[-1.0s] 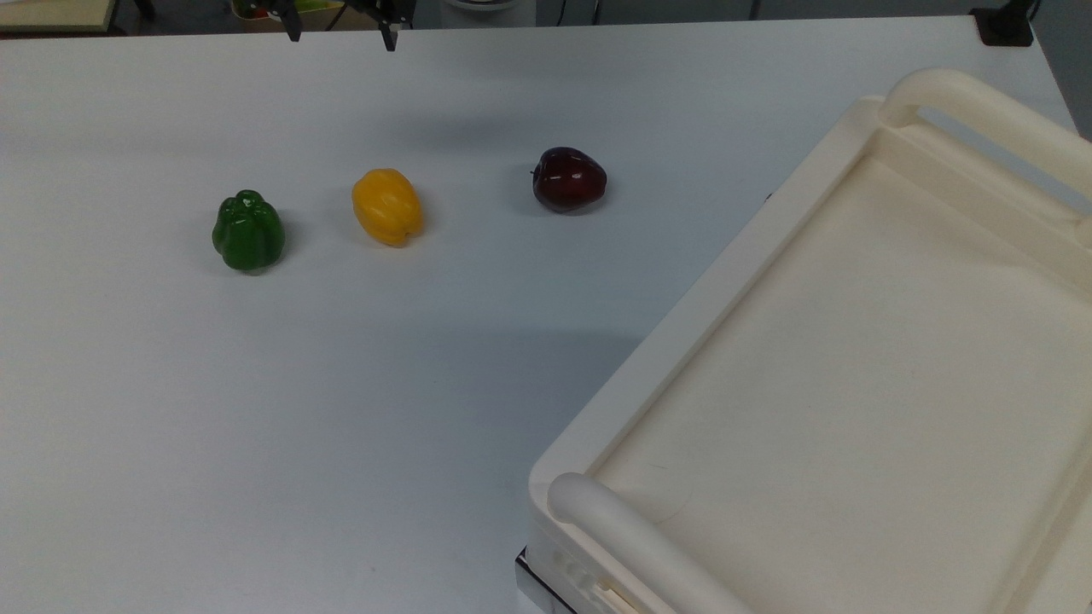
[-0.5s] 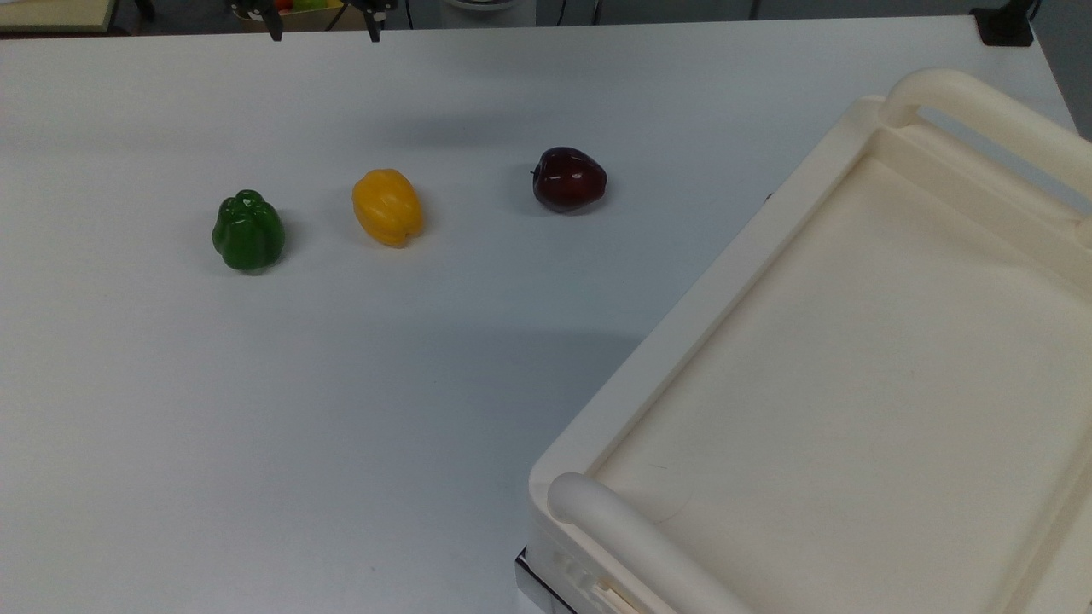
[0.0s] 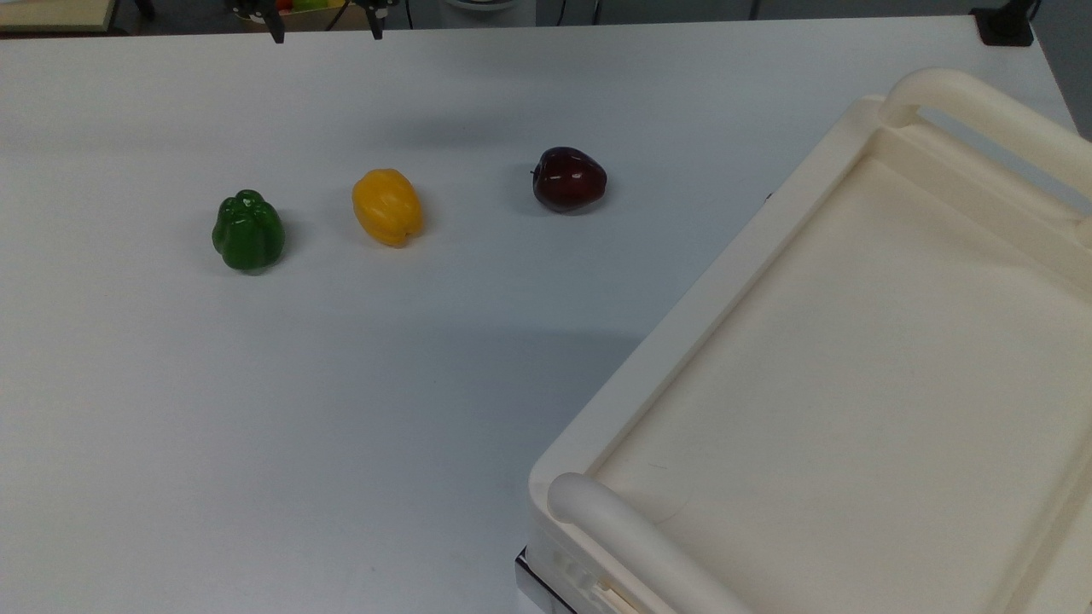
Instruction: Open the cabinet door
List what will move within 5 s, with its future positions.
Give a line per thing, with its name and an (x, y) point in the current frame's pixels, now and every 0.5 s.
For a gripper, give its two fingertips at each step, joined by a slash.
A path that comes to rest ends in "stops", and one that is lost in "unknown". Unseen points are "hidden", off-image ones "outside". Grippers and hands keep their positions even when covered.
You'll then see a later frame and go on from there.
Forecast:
cream cabinet door with copper handle: hidden hidden hidden hidden hidden hidden hidden (663, 278) (587, 275) (535, 278) (505, 285)
gripper: (290, 42)/(379, 39) (300, 79)/(393, 69) (395, 159)/(496, 139) (587, 207)/(686, 167) (695, 240)/(791, 200) (756, 247)/(780, 236) (758, 244)/(776, 237) (694, 211)/(712, 204) (511, 166)/(537, 159) (307, 144)/(364, 140) (231, 50)/(321, 70)

